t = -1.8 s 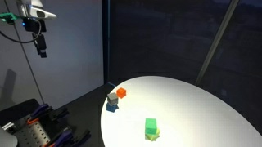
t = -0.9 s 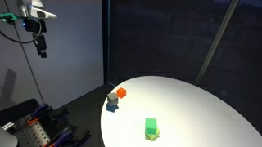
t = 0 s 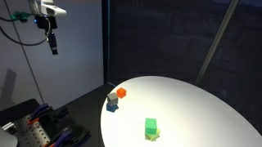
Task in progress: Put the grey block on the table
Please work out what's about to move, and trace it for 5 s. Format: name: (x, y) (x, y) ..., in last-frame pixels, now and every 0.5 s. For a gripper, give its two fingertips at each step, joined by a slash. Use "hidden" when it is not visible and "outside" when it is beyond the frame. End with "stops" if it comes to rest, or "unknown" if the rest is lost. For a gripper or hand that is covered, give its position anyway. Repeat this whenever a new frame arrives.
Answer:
gripper: (55, 54)/(54, 50) (62, 53)/(65, 48) (72, 54)/(76, 48) (82, 55)/(84, 49) (94, 59)/(93, 53) (103, 61)/(101, 56) (104, 61)/(102, 56) (104, 62)/(102, 57) (107, 67)/(105, 61) (111, 75)/(108, 69) (111, 83)/(109, 76)

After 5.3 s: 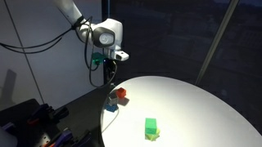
gripper: (111, 88)/(109, 81) (114, 91)/(110, 84) (118, 91)/(114, 83) (118, 91)/(114, 83) (117, 91)/(113, 84) (115, 94)/(111, 87) (113, 98)/(110, 90) (113, 99)/(110, 91) (113, 100)/(109, 91) stops

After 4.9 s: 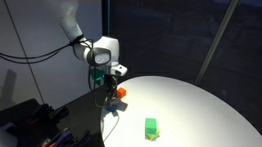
grey block: (113, 99) (113, 99) (113, 99) (113, 99) (113, 99) (113, 99) (113, 97) (115, 98) (118, 98) (120, 101) (123, 107)
gripper: (112, 101)/(108, 93) (113, 100)/(109, 92) (114, 102)/(110, 94) (114, 104)/(110, 96) (114, 105)/(110, 98) (113, 104)/(110, 99) (113, 99)/(110, 94) (113, 96)/(111, 91) (116, 99)/(114, 94) (120, 105)/(118, 99) (121, 111)/(120, 105)

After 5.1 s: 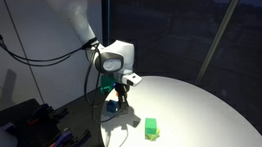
grey block: (123, 109) (125, 114) (125, 119) (125, 121) stops
gripper: (121, 112)/(120, 106) (123, 118)/(122, 111) (124, 122)/(123, 116) (124, 124)/(123, 117) (125, 125)/(123, 113) (127, 120)/(124, 109) (127, 110)/(124, 100) (122, 96)/(118, 87) (116, 86)/(111, 79) (108, 79)/(102, 73) (99, 73)/(93, 68)

